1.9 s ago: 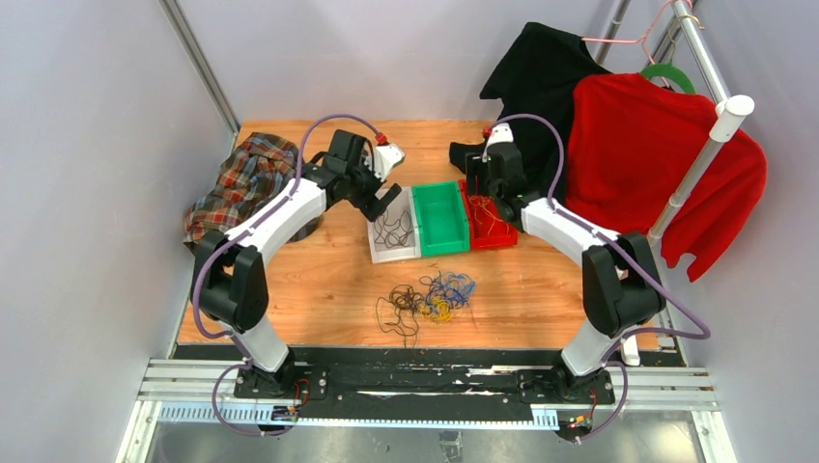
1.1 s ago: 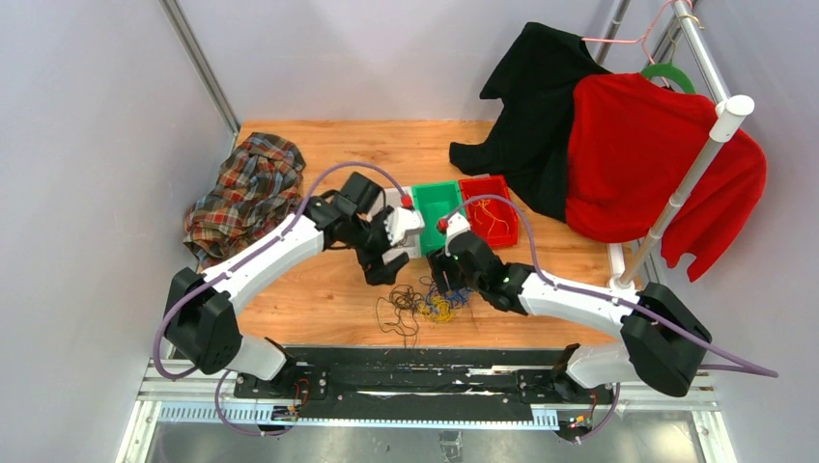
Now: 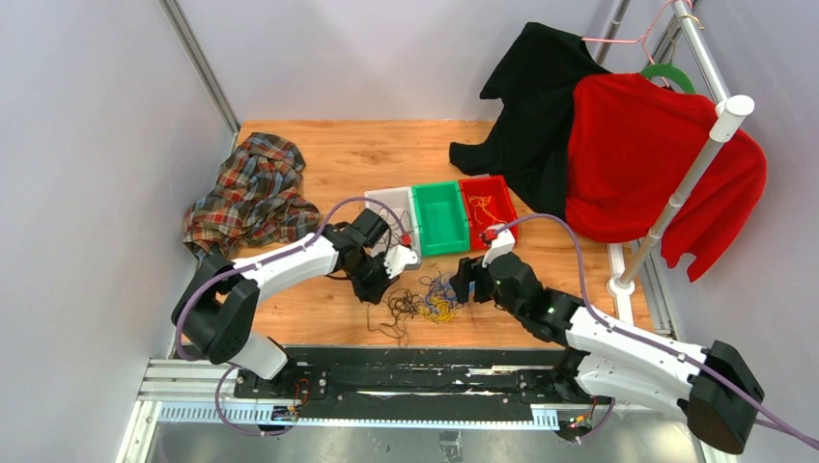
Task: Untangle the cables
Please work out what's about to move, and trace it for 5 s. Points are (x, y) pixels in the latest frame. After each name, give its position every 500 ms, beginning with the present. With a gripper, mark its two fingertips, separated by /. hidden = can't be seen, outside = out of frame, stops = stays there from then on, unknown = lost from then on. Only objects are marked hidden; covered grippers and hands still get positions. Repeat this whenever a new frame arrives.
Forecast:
long black cable: (392, 317) (383, 284) (384, 283) (385, 253) (383, 213) (381, 226) (388, 208) (386, 171) (375, 159) (384, 193) (382, 161)
robot's left gripper: (379, 302)/(379, 302) (391, 255)/(391, 255) (388, 248)/(389, 249) (391, 220)/(391, 220) (379, 159)/(379, 160) (383, 175)/(383, 175) (392, 136)/(392, 136) (377, 79)/(377, 79) (353, 64)/(353, 64) (386, 139)/(386, 139) (374, 72)/(374, 72)
robot's right gripper: (451, 279)/(477, 272) (434, 273)/(459, 258) (393, 266)/(416, 245) (374, 264)/(398, 243) (374, 277)/(397, 256) (423, 262)/(449, 249) (443, 263)/(470, 253) (448, 263)/(475, 256) stops

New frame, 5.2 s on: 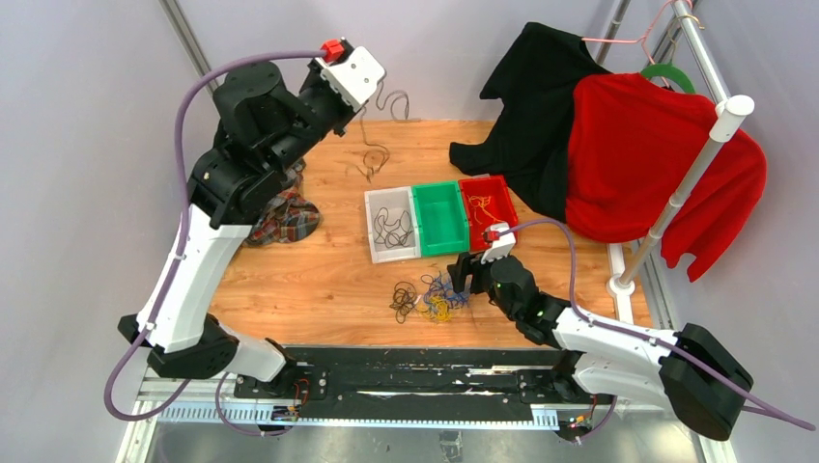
long black cable: (379, 133) (395, 171) (399, 175) (393, 134) (390, 160) (392, 203) (393, 230) (393, 232) (393, 233) hidden hidden
robot's left gripper: (365, 74)/(365, 74) (383, 104)/(383, 104) (389, 132)/(389, 132) (376, 54)/(376, 54) (382, 104)/(382, 105) (383, 150)/(383, 150) (381, 199)/(381, 199) (394, 215)/(394, 216) (398, 180)/(415, 210) (390, 223)/(400, 258) (398, 282)/(403, 311)
robot's right gripper: (449, 265)/(475, 258) (450, 266)/(476, 259) (451, 266)/(478, 259) (451, 266)/(478, 259) (451, 267)/(477, 259) (451, 267)/(478, 260) (452, 268)/(478, 261) (458, 275)/(485, 268) (466, 284)/(494, 275) (461, 275)/(489, 266) (449, 278)/(476, 270)

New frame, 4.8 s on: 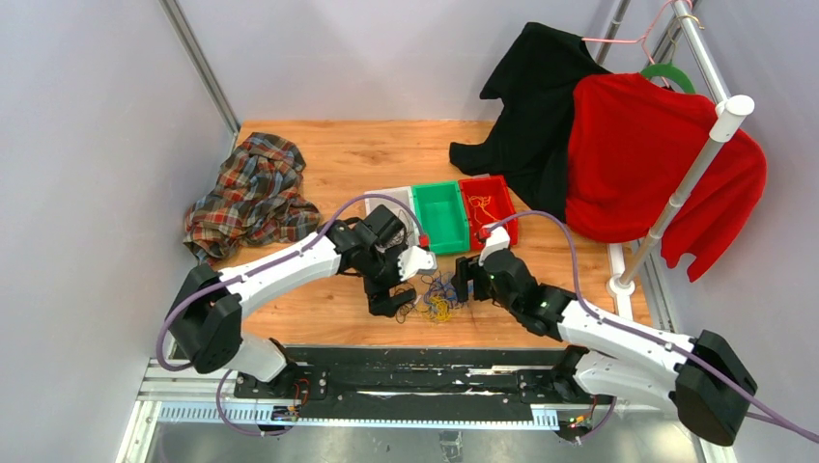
coiled black cable: (404, 301) (406, 304) (398, 284) (401, 272) (404, 263) (400, 253) (395, 242) (392, 233) (392, 233) hidden (392, 233)
thin dark blue cable: (439, 290) (439, 293) (436, 289) (430, 286) (427, 285) (432, 286) (438, 287) (443, 287) (444, 282) (451, 278) (453, 281)
robot's left gripper: (390, 283)/(394, 315) (399, 289)/(402, 309) (395, 287)/(395, 287) (392, 258)/(392, 258) (401, 259)/(401, 260) (398, 249)/(398, 250) (385, 189)/(385, 189) (386, 210)/(387, 212) (393, 191)/(405, 227) (423, 265)/(424, 297) (442, 259)/(446, 283)
robot's right gripper: (453, 279)/(480, 270) (449, 280)/(474, 273) (455, 284)/(474, 279) (463, 280)/(488, 273) (416, 278)/(438, 261) (429, 269)/(430, 269) (455, 297)/(456, 297) (461, 294)/(462, 294) (457, 282)/(458, 282) (462, 262)/(463, 262) (469, 268)/(470, 267)

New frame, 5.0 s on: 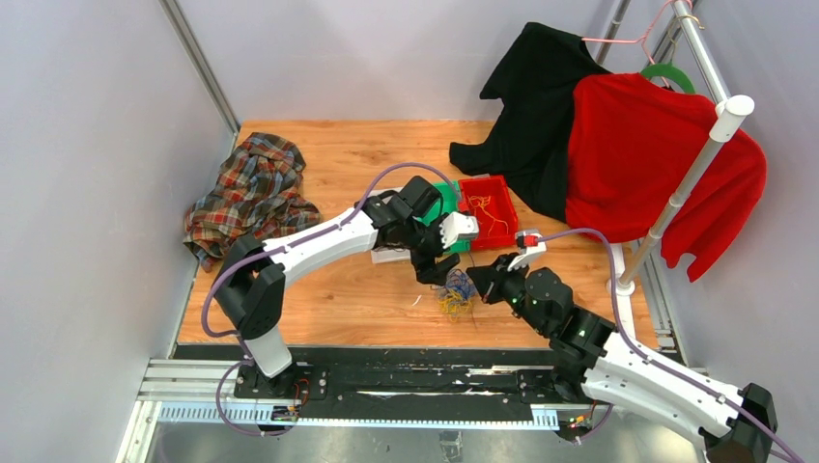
thin dark blue cable: (453, 281) (449, 276) (442, 274) (436, 272) (433, 271) (435, 263) (432, 266) (429, 270) (433, 269) (432, 267) (438, 255)
blue cable bundle: (457, 287) (453, 287) (452, 287) (450, 288) (446, 291) (449, 287) (445, 291) (442, 294) (445, 290) stops
yellow cable: (453, 302) (446, 300) (441, 296) (437, 294) (431, 290) (426, 287) (418, 299) (410, 309) (427, 301) (421, 296) (415, 278)
robot's left gripper: (441, 258)/(445, 284) (446, 262)/(446, 263) (440, 240)/(440, 240) (438, 246)/(438, 246) (443, 232)/(443, 232) (446, 218)/(446, 218) (447, 231)/(447, 231) (450, 233)/(450, 233) (448, 228)/(448, 229) (453, 224)/(453, 225) (459, 212)/(459, 212)
robot's right gripper: (469, 268)/(469, 268) (471, 272)/(472, 272) (460, 273)/(484, 267) (429, 252)/(451, 240) (414, 251)/(433, 241) (432, 271)/(451, 264) (443, 254)/(465, 238) (413, 263)/(429, 244) (431, 261)/(448, 241) (414, 258)/(428, 245) (412, 264)/(422, 257)

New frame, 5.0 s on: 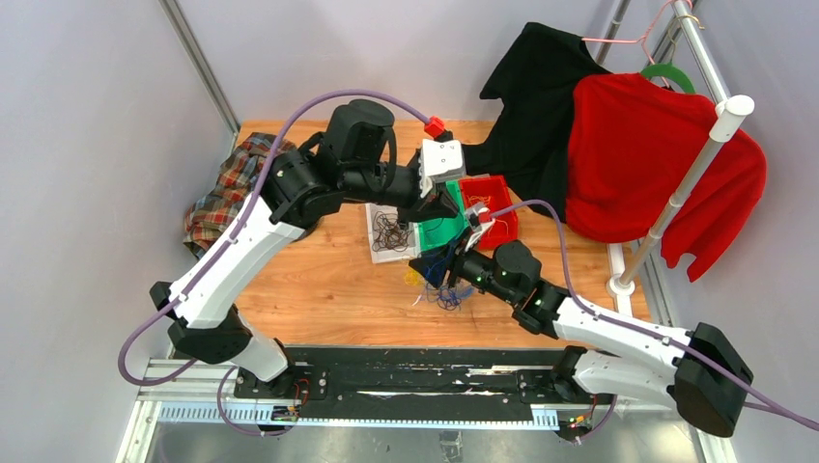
thin dark blue cable: (438, 256) (435, 241) (435, 231) (437, 228) (440, 225) stops
yellow cable: (415, 278) (420, 300) (424, 313) (424, 313) (424, 313) (424, 313) (424, 314) (424, 312) (421, 297) (418, 282) (414, 281)
robot's left gripper: (459, 213)/(459, 214) (453, 187)/(453, 188) (453, 178)/(453, 179) (456, 180)/(456, 180) (456, 176)/(456, 177) (440, 186)/(441, 190) (426, 176)/(437, 211) (381, 187)/(401, 218) (371, 196)/(392, 226) (381, 216)/(396, 249) (408, 251)/(410, 271)
robot's right gripper: (411, 261)/(421, 253) (438, 290)/(447, 286) (451, 280)/(465, 276) (485, 272)/(501, 273) (498, 272)/(515, 271) (497, 277)/(514, 276) (483, 275)/(503, 273) (425, 310)/(441, 297) (427, 310)/(428, 309) (419, 283)/(420, 282) (413, 284)/(414, 283)

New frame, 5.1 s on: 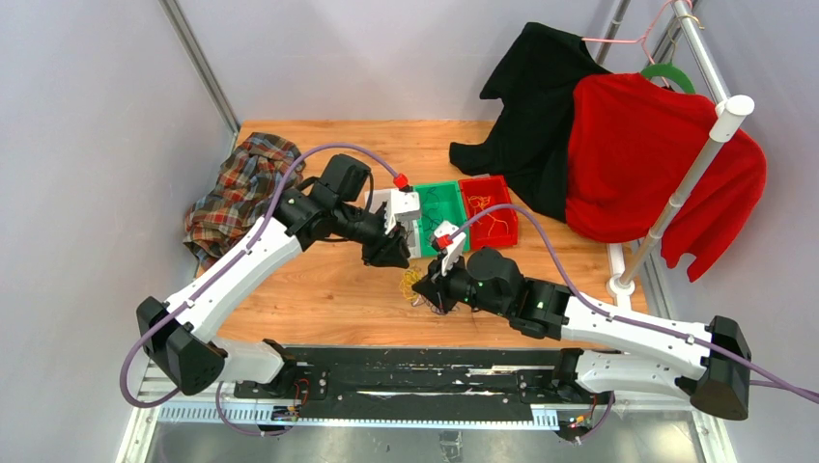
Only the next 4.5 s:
yellow cable: (413, 281) (417, 281) (408, 269) (407, 266) (406, 254) (403, 270) (412, 269) (406, 263) stops
robot's left gripper: (409, 258)/(410, 265) (407, 261)/(407, 261) (400, 241)/(400, 241) (400, 240)/(400, 240) (398, 244)/(398, 244) (398, 245)/(398, 245) (402, 233)/(402, 233) stops
robot's right gripper: (413, 285)/(414, 284) (419, 285)/(419, 284) (425, 289)/(443, 272) (403, 255)/(428, 237) (402, 241)/(419, 231) (399, 237)/(415, 228) (401, 252)/(414, 245) (415, 240)/(442, 225) (405, 238)/(430, 217) (397, 234)/(418, 218)

